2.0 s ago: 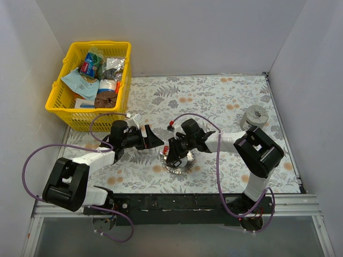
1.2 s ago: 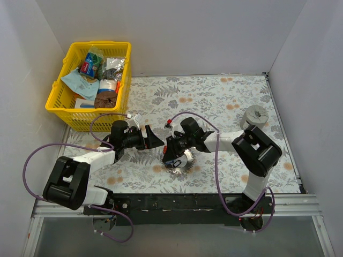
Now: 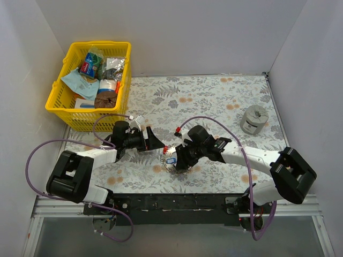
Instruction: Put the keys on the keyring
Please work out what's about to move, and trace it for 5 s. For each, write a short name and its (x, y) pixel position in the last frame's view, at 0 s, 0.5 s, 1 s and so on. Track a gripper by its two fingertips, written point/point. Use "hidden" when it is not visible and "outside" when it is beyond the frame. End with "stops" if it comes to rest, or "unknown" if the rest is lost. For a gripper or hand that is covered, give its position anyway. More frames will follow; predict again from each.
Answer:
large metal keyring with tagged keys: (178, 160) (179, 160) (180, 161) (178, 160) (171, 157) (168, 154) stops
robot's left gripper: (155, 147)/(165, 145) (164, 148)/(174, 147) (167, 149)/(172, 149) (166, 151)/(169, 151) (156, 157)/(159, 156) (150, 155)/(157, 154) (145, 145)/(158, 143) (148, 135)/(162, 133) (149, 134)/(162, 133) (149, 135)/(162, 133) (151, 133)/(164, 134)
robot's right gripper: (176, 168)/(180, 165) (184, 174)/(185, 173) (194, 170)/(194, 170) (194, 172)/(194, 172) (184, 158)/(184, 158) (186, 150)/(186, 150) (186, 158)/(194, 155) (182, 163)/(186, 162) (182, 161)/(184, 161) (182, 160)/(182, 160) (182, 155)/(182, 155)

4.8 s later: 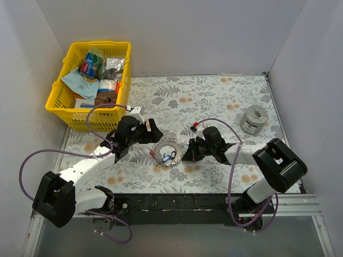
large metal keyring with tagged keys: (167, 153) (170, 149) (170, 147) (167, 150) (167, 151) (168, 153) (169, 155) (169, 154) (169, 154) (171, 157) (176, 162)
robot's left gripper: (150, 134)/(163, 134) (159, 133)/(169, 139) (169, 143)/(171, 152) (171, 148)/(171, 157) (171, 149)/(171, 157) (175, 147)/(174, 155) (177, 151)/(177, 152) (177, 145)/(177, 147) stops
robot's right gripper: (182, 158)/(182, 158) (181, 150)/(181, 150) (178, 149)/(178, 149) (177, 152)/(177, 152) (177, 153)/(177, 153) (177, 154)/(177, 154) (177, 154)/(177, 154) (178, 153)/(178, 144) (178, 152)/(179, 145) (177, 149)/(178, 145) (176, 149)/(177, 145)

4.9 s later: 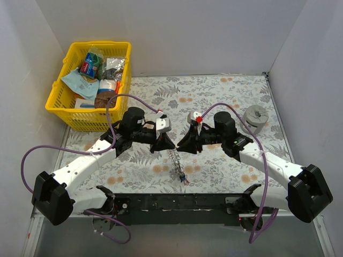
large metal keyring with tagged keys: (176, 163) (174, 156) (173, 159) (174, 157) (173, 160) (171, 155) (173, 155) (174, 157) (173, 157) (173, 158) (173, 160)
robot's right gripper: (177, 149)/(177, 145) (177, 148)/(177, 144) (177, 146)/(177, 144) (176, 145)/(176, 145) (178, 144)/(178, 142) (179, 154)/(179, 148) (178, 155)/(177, 149) (177, 153)/(177, 149) (177, 152)/(177, 147) (174, 151)/(174, 148) (173, 151)/(173, 151)

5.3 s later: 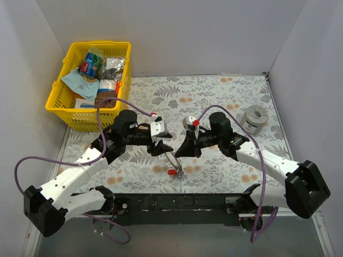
large metal keyring with tagged keys: (173, 161) (174, 160) (174, 161) (174, 161) (175, 155) (176, 149) (174, 150) (173, 158) (174, 164) (173, 157) (174, 153)
robot's left gripper: (172, 137)/(174, 149) (173, 144)/(172, 156) (174, 147)/(172, 157) (175, 150)/(174, 156) (176, 141)/(176, 149) (176, 134)/(177, 145) (175, 130)/(176, 140) (171, 140)/(169, 148) (175, 143)/(172, 149) (172, 139)/(169, 148) (172, 140)/(171, 147)
robot's right gripper: (174, 155)/(174, 155) (176, 155)/(176, 155) (177, 158)/(177, 158) (177, 156)/(177, 156) (177, 148)/(177, 148) (179, 144)/(179, 144) (176, 145)/(176, 145) (178, 155)/(178, 155) (180, 160)/(180, 160) (178, 155)/(178, 155) (178, 146)/(178, 146)

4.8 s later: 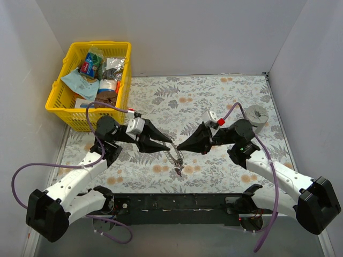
large metal keyring with tagged keys: (173, 153) (176, 153) (177, 150) (176, 153) (177, 151) (177, 150) (178, 147) stops
robot's left gripper: (172, 141)/(170, 148) (173, 138)/(172, 146) (174, 139)/(173, 147) (177, 139)/(175, 147) (179, 140)/(179, 143) (180, 138)/(180, 140) (180, 135)/(179, 137) (178, 137)/(178, 138) (178, 137)/(178, 139) (178, 137)/(178, 139) (178, 133)/(178, 141)
robot's right gripper: (177, 147)/(177, 147) (178, 145)/(178, 145) (178, 143)/(178, 143) (178, 142)/(178, 142) (178, 142)/(178, 142) (179, 141)/(179, 141) (178, 140)/(178, 137) (177, 141)/(178, 133) (178, 138)/(179, 133) (178, 138)/(179, 135) (178, 136)/(178, 136)

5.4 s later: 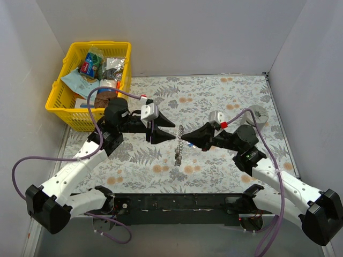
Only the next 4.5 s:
large metal keyring with tagged keys: (180, 145) (182, 145) (182, 148) (183, 146) (182, 147) (181, 146) (176, 146) (163, 144) (160, 142) (165, 142)
robot's left gripper: (175, 126)/(176, 136) (175, 127)/(174, 135) (182, 133)/(181, 139) (184, 135)/(183, 138) (184, 136)/(183, 137) (183, 135)/(183, 136) (179, 139)/(180, 140) (165, 135)/(165, 136) stops
robot's right gripper: (181, 136)/(181, 136) (184, 135)/(184, 135) (184, 136)/(184, 136) (184, 136)/(184, 136) (184, 136)/(184, 136) (184, 135)/(188, 124) (182, 133)/(190, 121) (185, 121)/(197, 115) (185, 137)/(193, 136) (185, 140)/(190, 140)

